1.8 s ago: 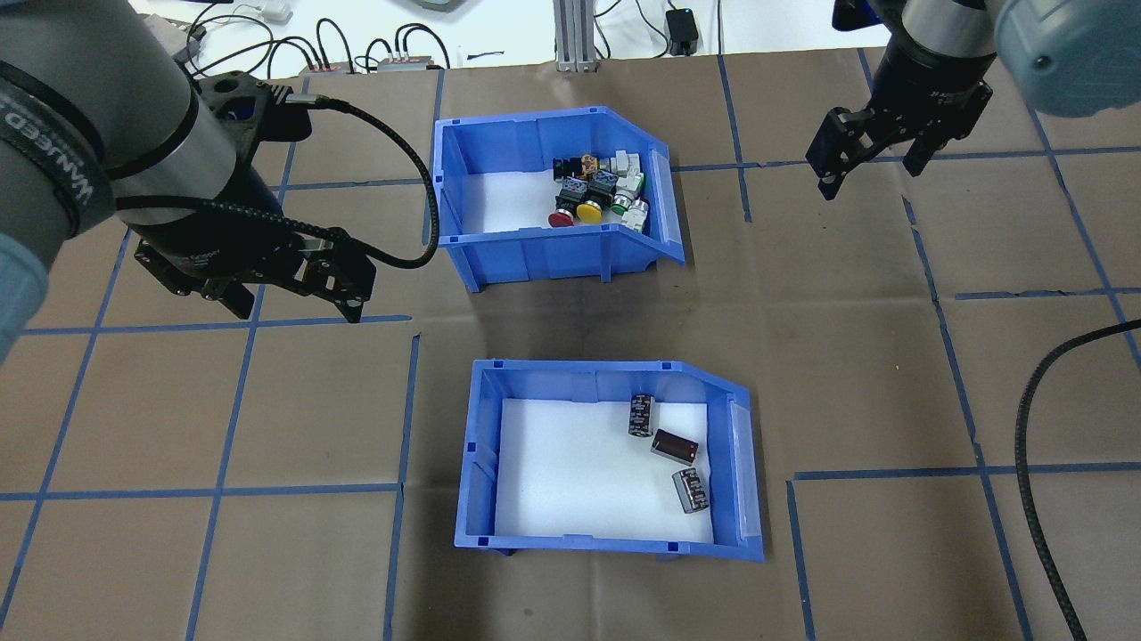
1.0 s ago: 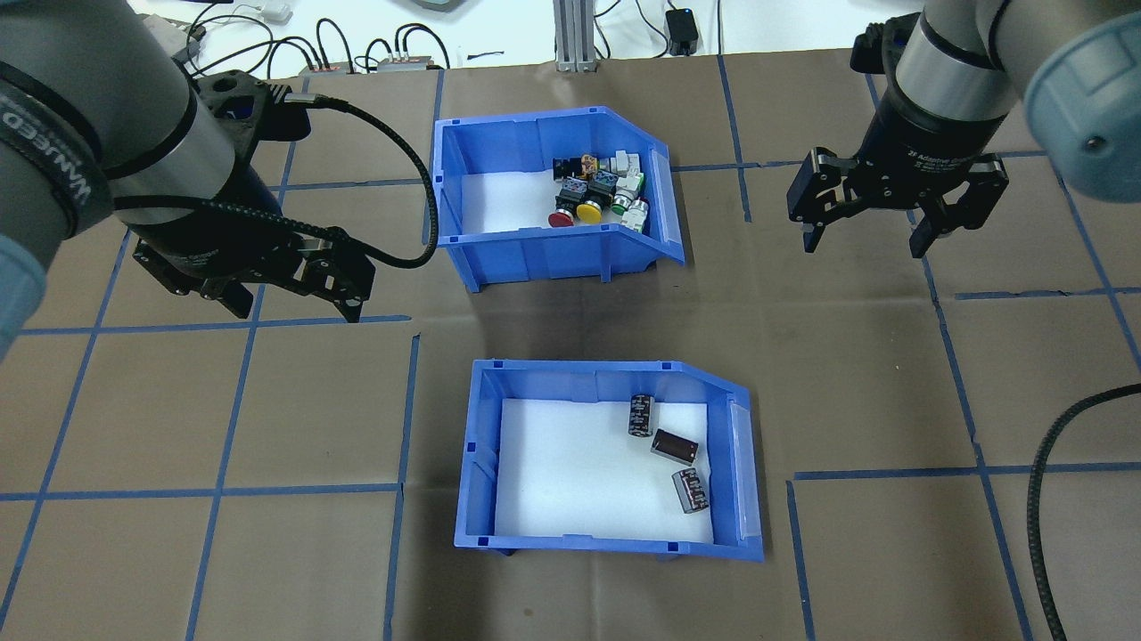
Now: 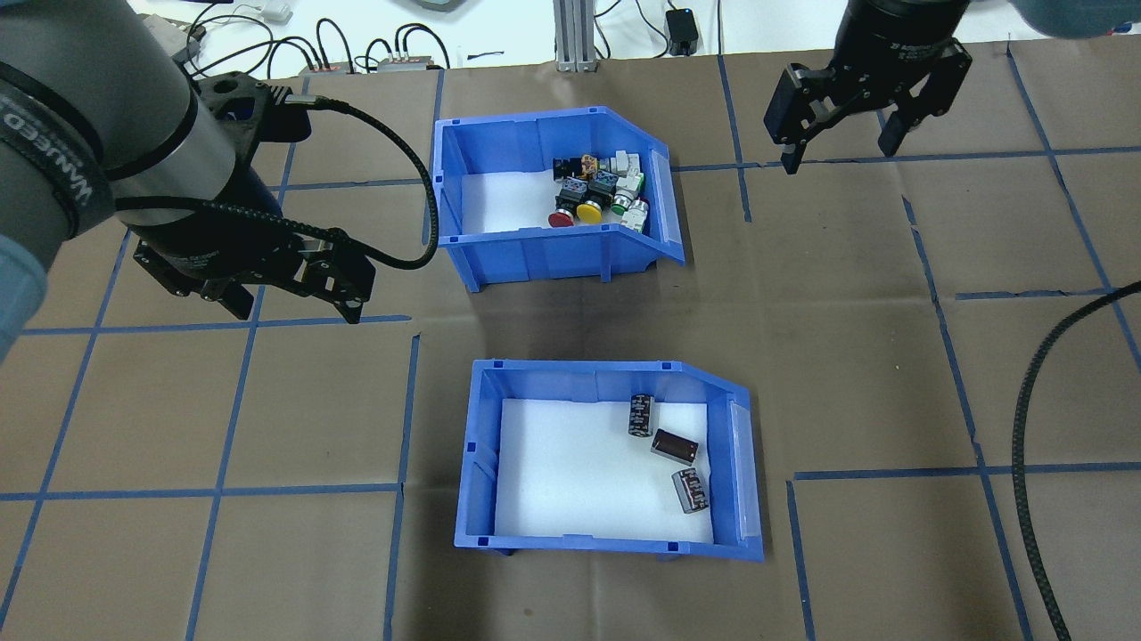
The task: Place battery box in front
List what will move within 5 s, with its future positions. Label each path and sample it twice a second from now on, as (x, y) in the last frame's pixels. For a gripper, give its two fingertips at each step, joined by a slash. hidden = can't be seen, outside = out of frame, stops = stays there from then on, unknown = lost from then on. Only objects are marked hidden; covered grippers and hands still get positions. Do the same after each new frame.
blue bin with push buttons: (554, 198) (554, 198) (554, 198) (554, 198) (554, 198) (554, 198) (554, 191) (605, 155) (765, 121) (897, 132) (918, 190)
blue bin with black batteries: (608, 459) (608, 459) (608, 459) (608, 459) (608, 459) (608, 459) (608, 459) (608, 459) (608, 459) (609, 452) (548, 386)
left gripper: (242, 315)/(355, 320) (242, 318)/(353, 322) (261, 374)/(366, 341) (306, 459)/(390, 385) (419, 587)/(447, 481) (497, 584)/(507, 481) (537, 583)/(544, 485) (558, 583)/(563, 489) (574, 564)/(575, 511) (580, 541)/(580, 523) (518, 470)/(518, 454)
right gripper: (790, 171)/(886, 153) (749, 181)/(823, 139) (660, 199)/(693, 138) (574, 227)/(571, 151) (519, 274)/(507, 192) (516, 275)/(506, 201) (518, 247)/(512, 205) (579, 193)/(577, 175) (757, 155)/(754, 137) (903, 169)/(900, 151) (940, 239)/(936, 221)

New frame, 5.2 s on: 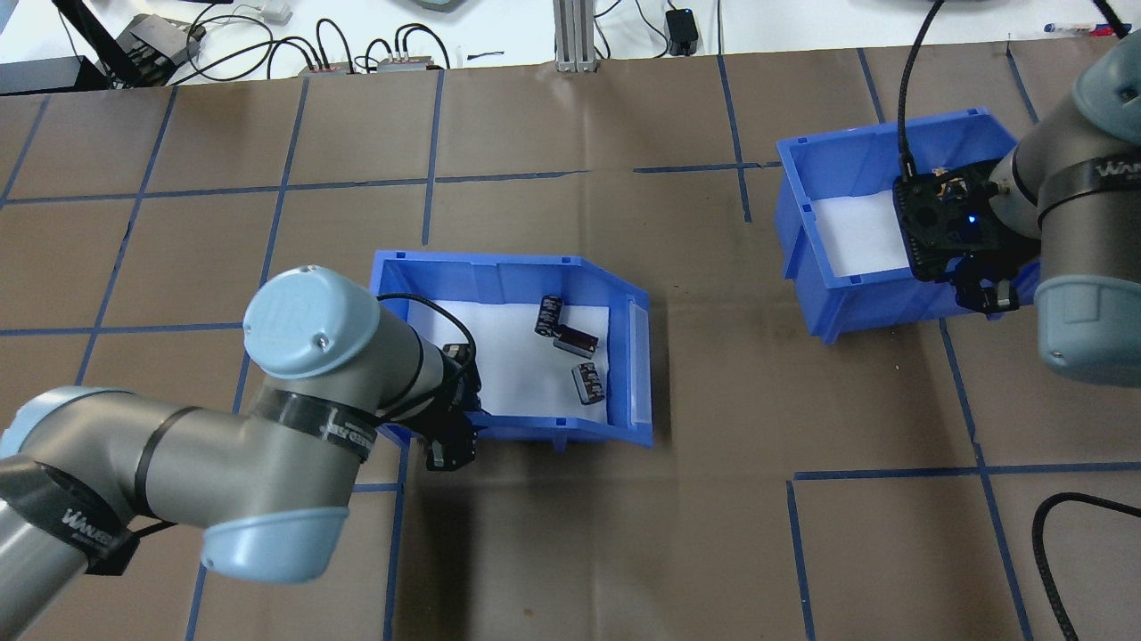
blue bin with push buttons: (915, 221) (901, 272) (894, 329) (883, 377) (850, 383) (780, 374) (706, 371) (656, 367) (641, 371) (643, 381) (644, 385)
blue bin with black batteries: (508, 347) (507, 261) (568, 182) (604, 168) (607, 172) (588, 176) stops
left gripper: (478, 429)/(478, 413) (475, 329)/(475, 313) (536, 234)/(536, 218) (573, 216)/(572, 200) (579, 219)/(575, 195) (557, 221)/(543, 150) (441, 224)/(466, 154) (288, 235)/(365, 187) (198, 249)/(308, 227) (244, 283)/(350, 286) (257, 297)/(361, 307)
right gripper: (943, 276)/(939, 258) (935, 331)/(932, 313) (930, 391)/(926, 373) (918, 444)/(915, 426) (882, 455)/(880, 437) (797, 447)/(797, 429) (701, 446)/(701, 428) (637, 441)/(637, 423) (619, 444)/(619, 427) (623, 457)/(623, 438) (654, 442)/(655, 386)

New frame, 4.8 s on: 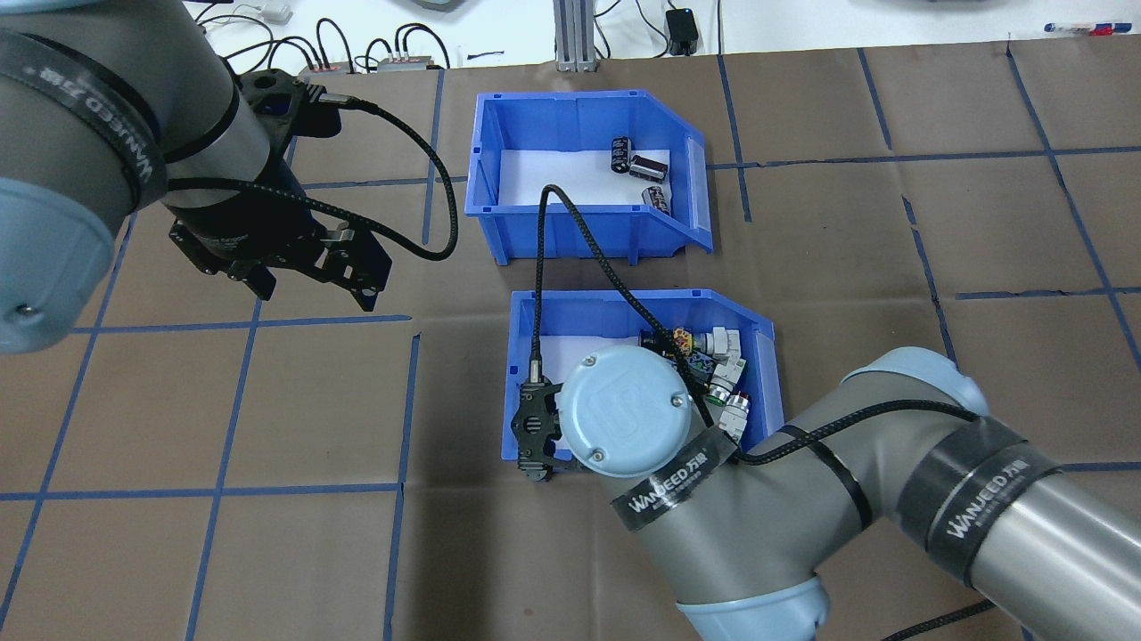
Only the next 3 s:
left gripper: (267, 297)/(371, 308) (241, 296)/(347, 304) (217, 296)/(325, 301) stops
right gripper: (626, 472)/(626, 427) (698, 396)/(700, 322) (769, 320)/(780, 223) (808, 273)/(895, 241) (802, 218)/(907, 220) (794, 191)/(898, 195) (793, 191)/(897, 194)

